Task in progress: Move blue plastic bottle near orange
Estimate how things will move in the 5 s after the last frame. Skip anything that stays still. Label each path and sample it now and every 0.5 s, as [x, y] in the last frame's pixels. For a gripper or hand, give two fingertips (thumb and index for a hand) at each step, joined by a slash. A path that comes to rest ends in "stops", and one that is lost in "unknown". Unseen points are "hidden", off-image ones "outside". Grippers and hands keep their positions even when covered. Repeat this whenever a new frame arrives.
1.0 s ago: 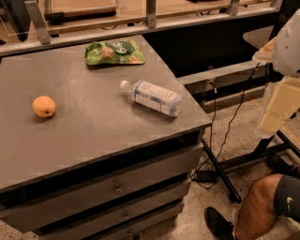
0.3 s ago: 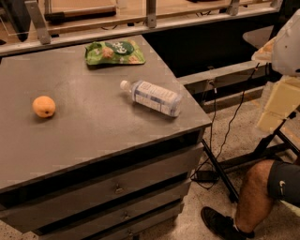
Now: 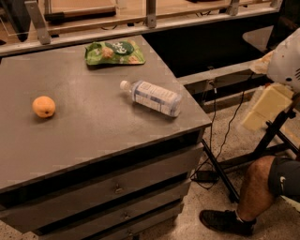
plastic bottle with blue and white label: [153, 97] [153, 97] [153, 97] [153, 97] [153, 97] [153, 97] [153, 97] [153, 97] [153, 97] [146, 95] [127, 93]
robot gripper with yellow fingers: [243, 127]/[250, 67] [212, 117]/[232, 68] [195, 109]/[219, 65] [194, 112]/[218, 68] [185, 120]/[210, 79] [178, 124]/[201, 83] [170, 126]/[192, 84] [167, 121]/[185, 85] [165, 112]/[175, 90] [160, 108]/[170, 87] [145, 105]/[153, 85]

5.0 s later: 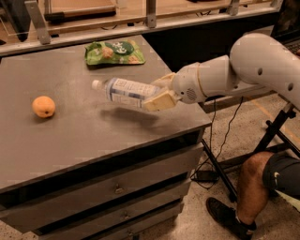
plastic bottle with blue and white label: [127, 93] [117, 95] [107, 95] [100, 92] [90, 91] [84, 93] [80, 96] stops
orange: [44, 107] [44, 107] [44, 107] [44, 107] [44, 107] [44, 107] [44, 107] [43, 108] [39, 108] [34, 111] [33, 112]
robot gripper with yellow fingers: [145, 105]/[153, 85] [133, 104]/[141, 86] [121, 104]/[130, 87] [114, 101]/[122, 84] [105, 101]/[113, 84] [99, 102]/[107, 85] [96, 103]/[103, 86] [94, 104]/[101, 87] [93, 104]/[100, 88] [93, 109]/[107, 83] [96, 111]/[119, 76]
human hand: outside [296, 61]/[291, 57] [287, 58]/[295, 52] [288, 58]/[296, 52] [289, 58]/[296, 52] [288, 58]/[296, 52] [289, 58]/[297, 52] [288, 58]/[295, 52] stops

